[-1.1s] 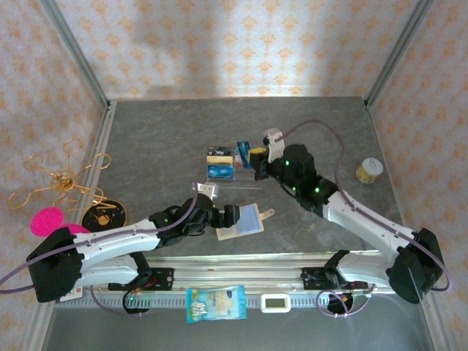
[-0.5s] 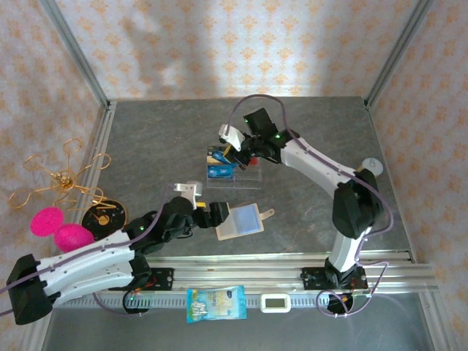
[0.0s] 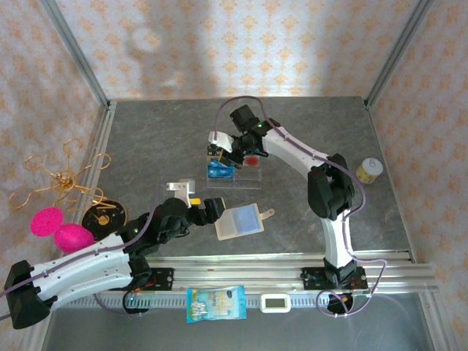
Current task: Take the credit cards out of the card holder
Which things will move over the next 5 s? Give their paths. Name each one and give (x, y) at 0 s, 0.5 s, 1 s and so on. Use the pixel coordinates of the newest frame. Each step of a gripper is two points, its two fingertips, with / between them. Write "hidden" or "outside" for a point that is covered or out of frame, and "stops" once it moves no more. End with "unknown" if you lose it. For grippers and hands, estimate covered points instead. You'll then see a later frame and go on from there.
robot's left gripper: (200, 200)/(221, 199) (199, 200)/(221, 199) (199, 199)/(221, 199) (202, 196)/(224, 196) (193, 159)/(220, 158) (139, 161)/(165, 154) (132, 164)/(157, 158) (125, 166)/(151, 158) stops
robot's right gripper: (220, 162)/(220, 162) (220, 165)/(220, 165) (218, 169)/(219, 163) (226, 159)/(231, 151) (255, 148)/(279, 146) (280, 142)/(305, 148) (299, 144)/(326, 152) (337, 151)/(364, 165) (324, 162)/(349, 170) stops

